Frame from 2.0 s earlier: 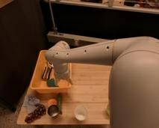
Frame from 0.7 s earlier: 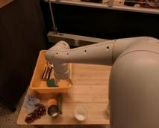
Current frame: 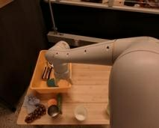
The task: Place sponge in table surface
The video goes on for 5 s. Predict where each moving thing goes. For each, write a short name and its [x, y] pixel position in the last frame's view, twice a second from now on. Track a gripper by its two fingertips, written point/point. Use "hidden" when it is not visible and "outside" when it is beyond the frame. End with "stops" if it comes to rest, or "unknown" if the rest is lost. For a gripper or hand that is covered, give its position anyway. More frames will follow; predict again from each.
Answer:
robot's right gripper: [55, 84]/[71, 83] [54, 80]/[69, 77] [51, 74]/[66, 71] [51, 74]/[65, 71] [51, 79]/[65, 75] [50, 82]/[63, 77] [48, 84]/[60, 78] [49, 85]/[61, 79] [50, 85]/[62, 80] [49, 84]/[58, 80] [43, 84]/[58, 77]

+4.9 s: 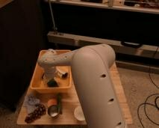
dark green sponge: [52, 83] [52, 83] [52, 83] [53, 83] [53, 83] [53, 83] [53, 83] [53, 84] [54, 83] [56, 76] [60, 64]
robot's right gripper: [44, 84]/[59, 77] [44, 83]/[59, 78] [44, 84]/[59, 78] [43, 86]/[58, 80] [43, 89]/[57, 82] [43, 89]/[57, 82] [48, 87]/[54, 84] [50, 85]/[51, 85] [52, 84]/[53, 83] [53, 75]/[55, 74] [56, 63]/[57, 62]

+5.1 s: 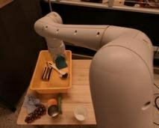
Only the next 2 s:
dark green sponge: [61, 62] [79, 66] [85, 72] [88, 78] [91, 84]
robot's right gripper: [58, 61]/[60, 60] [77, 62]/[78, 62] [89, 73]/[90, 73] [88, 81]/[93, 81] [85, 80]/[98, 83]

